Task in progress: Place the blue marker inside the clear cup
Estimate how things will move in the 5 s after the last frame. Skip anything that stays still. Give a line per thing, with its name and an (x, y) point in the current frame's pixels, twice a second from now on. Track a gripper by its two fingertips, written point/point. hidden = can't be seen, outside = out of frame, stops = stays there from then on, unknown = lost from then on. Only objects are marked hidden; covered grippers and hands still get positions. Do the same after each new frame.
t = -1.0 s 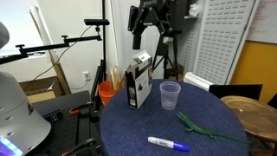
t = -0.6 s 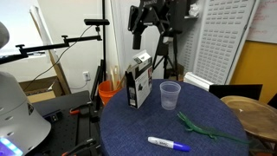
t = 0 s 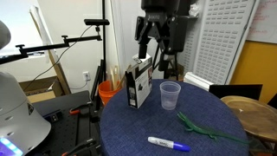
blue-capped marker: (169, 144) (169, 144) (169, 144) (169, 144) (169, 144) (169, 144) (169, 143) (170, 137) (174, 127) (188, 111) (196, 91)
gripper: (163, 70)/(143, 59) (172, 109)/(158, 89) (176, 129)/(168, 108) (173, 142)/(169, 121) (173, 145)/(171, 123) (169, 153)/(169, 132) (171, 149)/(171, 141) (172, 143)/(171, 138) (174, 130)/(173, 126) (194, 115)/(191, 111) (201, 93)/(197, 91)

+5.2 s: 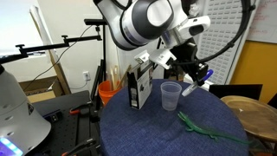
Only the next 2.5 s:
blue-capped marker: (198, 83) (190, 71) (179, 71) (174, 80) (169, 96) (169, 96)
gripper: (202, 84)/(198, 82) (193, 71)/(190, 70) (180, 71)/(178, 70) (180, 75)/(177, 73) (185, 78)/(174, 71) (182, 79)/(169, 72)

